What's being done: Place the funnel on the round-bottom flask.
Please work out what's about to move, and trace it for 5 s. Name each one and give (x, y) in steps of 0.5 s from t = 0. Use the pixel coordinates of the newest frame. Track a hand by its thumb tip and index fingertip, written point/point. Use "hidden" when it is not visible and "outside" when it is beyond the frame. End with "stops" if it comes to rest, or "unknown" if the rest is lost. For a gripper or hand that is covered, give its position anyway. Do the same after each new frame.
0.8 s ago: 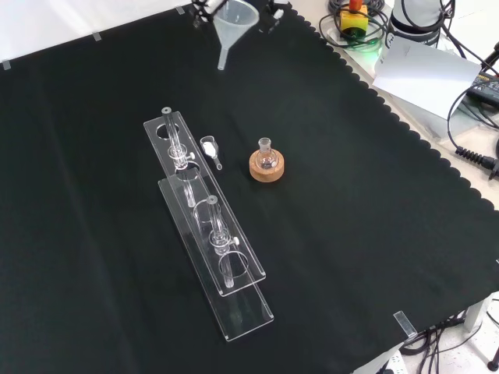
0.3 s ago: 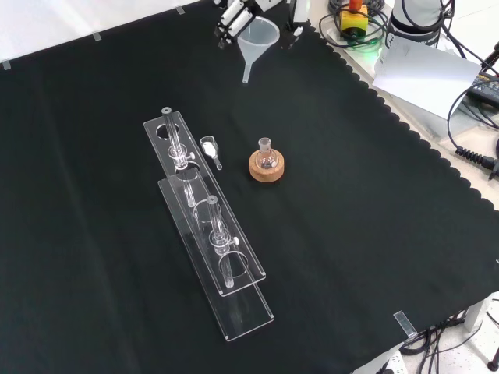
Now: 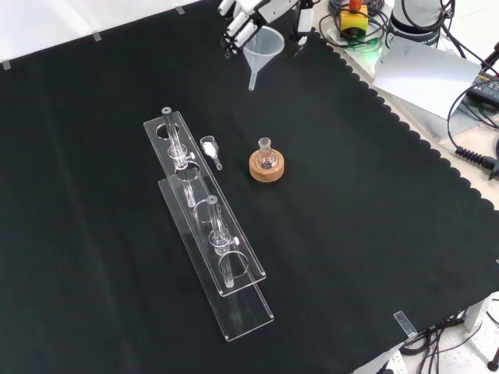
translucent plastic funnel: (261, 51) (270, 67) (272, 81) (271, 96) (272, 103) (272, 108) (273, 113) (272, 115) (271, 117) (270, 120) (269, 122)
white five-fingered robot hand: (291, 54)/(228, 57) (297, 67)/(237, 74) (298, 81)/(240, 90) (297, 95)/(240, 106) (297, 102)/(241, 114) (297, 107)/(242, 120) (297, 112)/(242, 125) (295, 114)/(241, 126) (294, 116)/(241, 129) (293, 119)/(241, 133) (292, 121)/(240, 136)

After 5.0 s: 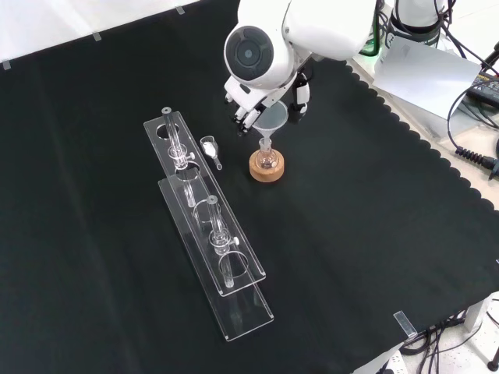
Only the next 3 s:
white five-fingered robot hand: (292, 121)/(240, 136) (292, 125)/(240, 139) (292, 126)/(240, 140) (294, 128)/(238, 141) (299, 129)/(237, 140) (304, 123)/(237, 132) (299, 100)/(233, 108)

